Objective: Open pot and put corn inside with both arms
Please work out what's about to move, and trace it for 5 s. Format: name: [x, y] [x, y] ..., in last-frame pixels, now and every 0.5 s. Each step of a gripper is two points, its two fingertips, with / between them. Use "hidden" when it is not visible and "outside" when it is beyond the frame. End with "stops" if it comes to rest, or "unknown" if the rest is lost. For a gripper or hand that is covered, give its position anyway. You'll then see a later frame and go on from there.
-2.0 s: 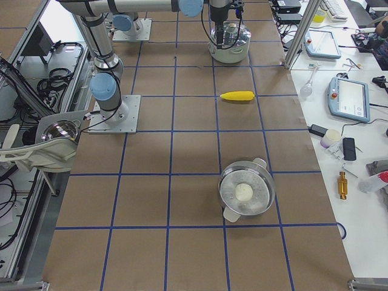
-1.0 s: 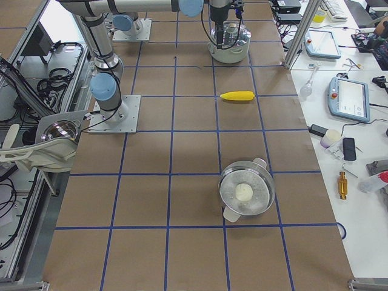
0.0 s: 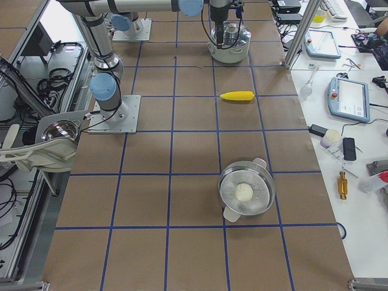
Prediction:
glass pot lid: [231, 33] [231, 33] [231, 33] [231, 33] [231, 32] [232, 31] [232, 29] [229, 18] [227, 10] [222, 13] [218, 15]
robot's left gripper: outside [230, 11]/[231, 19] [233, 20]/[234, 28] [233, 22]/[234, 30] [232, 23]/[234, 31] [233, 25]/[234, 30] [234, 20]/[234, 24] [232, 5]/[232, 10] outside [224, 3]/[224, 7] [219, 10]/[219, 13]
robot's right gripper: [219, 36]/[219, 48] [219, 36]/[219, 48] [219, 36]/[219, 48] [219, 36]/[219, 48] [219, 36]/[219, 48] [219, 36]/[219, 48] [219, 36]/[220, 48] [219, 36]/[220, 48] [219, 36]/[219, 48] [220, 40]/[220, 52] [230, 58]/[231, 70]

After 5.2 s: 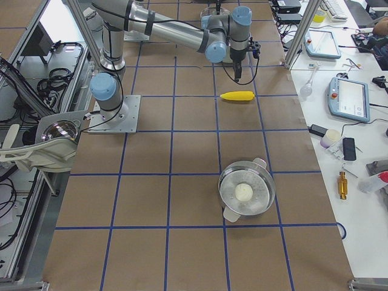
yellow corn cob: [238, 96] [238, 96] [238, 96] [238, 96] [239, 94] [237, 73] [234, 47] [231, 30] [230, 35] [231, 38] [231, 40]
robot's left gripper: [219, 11]/[219, 14] [219, 11]/[219, 15] [220, 8]/[220, 14] outside/[224, 3] outside outside outside stops
robot's right gripper: [234, 67]/[235, 79] [241, 86]/[242, 98] [241, 90]/[242, 101] [241, 93]/[241, 102] [242, 93]/[243, 98] [247, 69]/[247, 73] [242, 37]/[243, 42] [234, 28]/[234, 33] [232, 31]/[233, 36] [232, 35]/[232, 40] [231, 33]/[232, 40]

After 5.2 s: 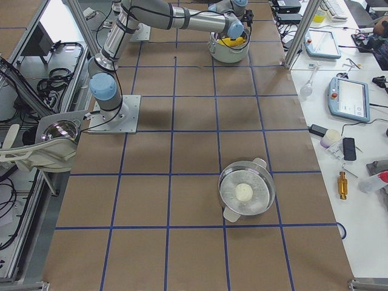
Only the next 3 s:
robot's right gripper: [231, 29]/[232, 40] [227, 27]/[228, 39] [225, 32]/[226, 43] [218, 35]/[219, 46] [213, 33]/[215, 44] [215, 31]/[216, 43] [216, 31]/[218, 42]

